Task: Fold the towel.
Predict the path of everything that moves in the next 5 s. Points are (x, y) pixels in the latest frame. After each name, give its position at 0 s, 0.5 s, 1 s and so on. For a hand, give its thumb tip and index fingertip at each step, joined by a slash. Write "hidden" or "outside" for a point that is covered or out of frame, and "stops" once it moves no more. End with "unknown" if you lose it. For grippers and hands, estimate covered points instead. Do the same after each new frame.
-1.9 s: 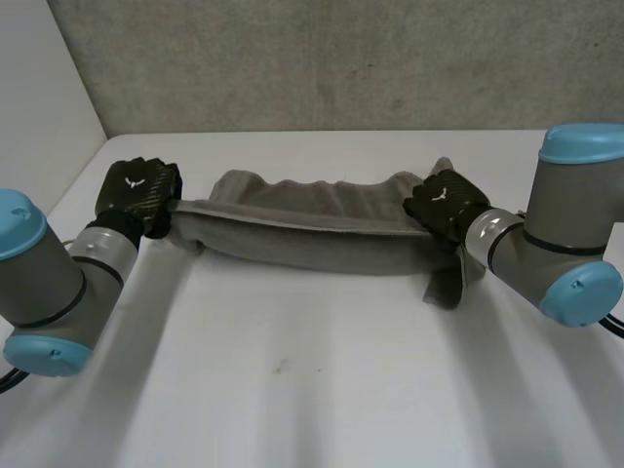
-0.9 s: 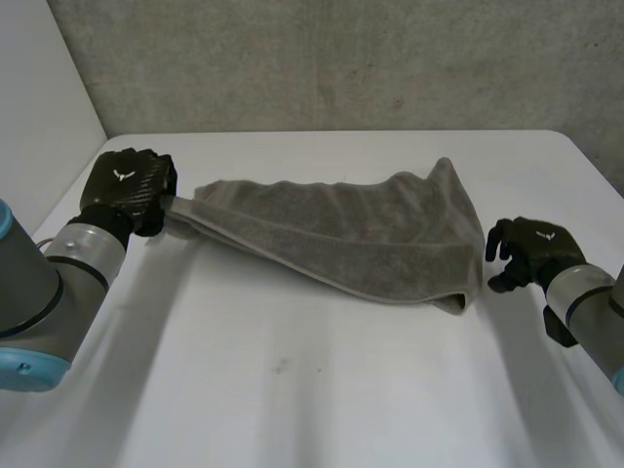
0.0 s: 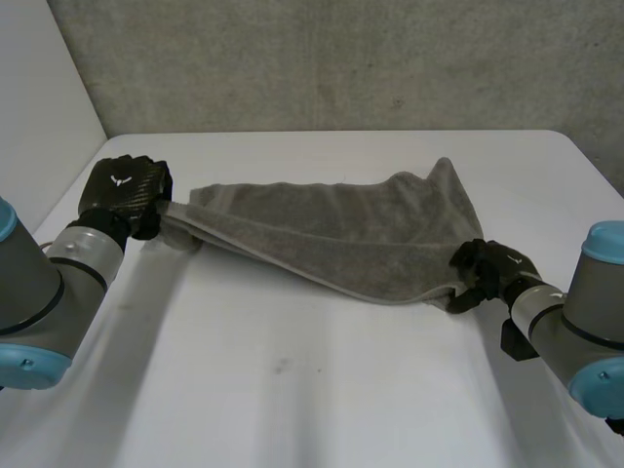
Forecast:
gray towel: (339, 235) (336, 214) (343, 268) (327, 103) (318, 214) (330, 233) (330, 237) (331, 242) (353, 307) (339, 280) (332, 268)
left robot hand: (159, 214)/(167, 200) (158, 210)/(166, 196) (159, 295)/(171, 279) (134, 41)/(139, 20) (173, 226)/(179, 210) (149, 243)/(159, 223) (148, 261)/(159, 242) (148, 279)/(159, 260) (144, 348)/(159, 329) (172, 243)/(182, 223) (179, 237)/(208, 186)
right robot hand: (450, 308)/(454, 267) (505, 202)/(513, 181) (495, 318)/(480, 301) (517, 15)/(513, 1) (451, 251)/(436, 234) (502, 290)/(499, 253) (516, 284)/(510, 256) (529, 278)/(520, 260) (588, 369)/(565, 344) (496, 229)/(480, 212) (481, 211)/(461, 171)

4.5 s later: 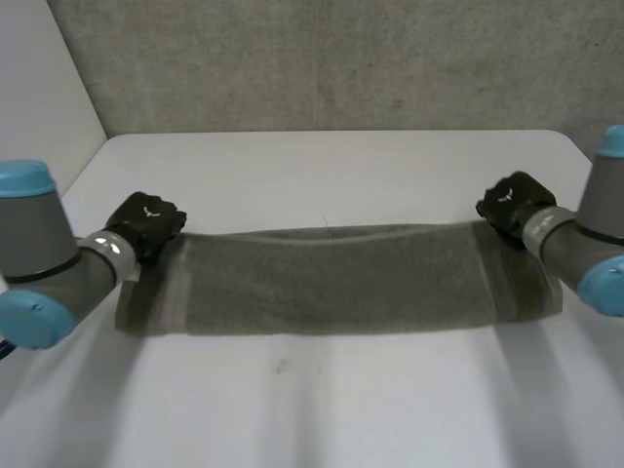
gray towel: (339, 280) (332, 268) (332, 268) (332, 268) (334, 268) (435, 282) (408, 285) (372, 285) (369, 282) (344, 285) (318, 295)
left robot hand: (172, 243)/(182, 223) (179, 237)/(208, 186) (171, 239)/(187, 165) (162, 242)/(167, 143) (165, 246)/(170, 147) (166, 247)/(171, 150) (168, 250)/(174, 153) (217, 262)/(232, 168) (280, 275)/(308, 184) (255, 260)/(279, 160) (252, 272)/(269, 175)
right robot hand: (496, 229)/(480, 212) (481, 211)/(461, 171) (508, 259)/(489, 216) (536, 307)/(517, 261) (533, 285)/(525, 268) outside outside (357, 327)/(321, 272) (462, 296)/(438, 237) (399, 288)/(376, 237) (323, 319)/(295, 241)

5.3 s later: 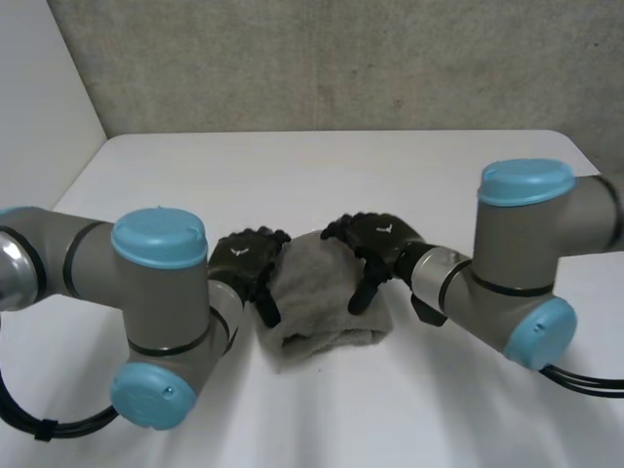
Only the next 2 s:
gray towel: (321, 295) (320, 293) (320, 293) (329, 275) (350, 229)
left robot hand: (275, 323)/(290, 239) (250, 231)/(261, 132) (175, 182)/(187, 62) (167, 169)/(179, 40) (174, 166)/(184, 38)
right robot hand: (353, 310)/(323, 236) (416, 203)/(393, 117) (474, 154)/(468, 49) (490, 146)/(489, 37) (490, 152)/(489, 45)
human hand: outside outside (366, 240)/(352, 235) (369, 255)/(360, 246) (403, 281)/(398, 285)

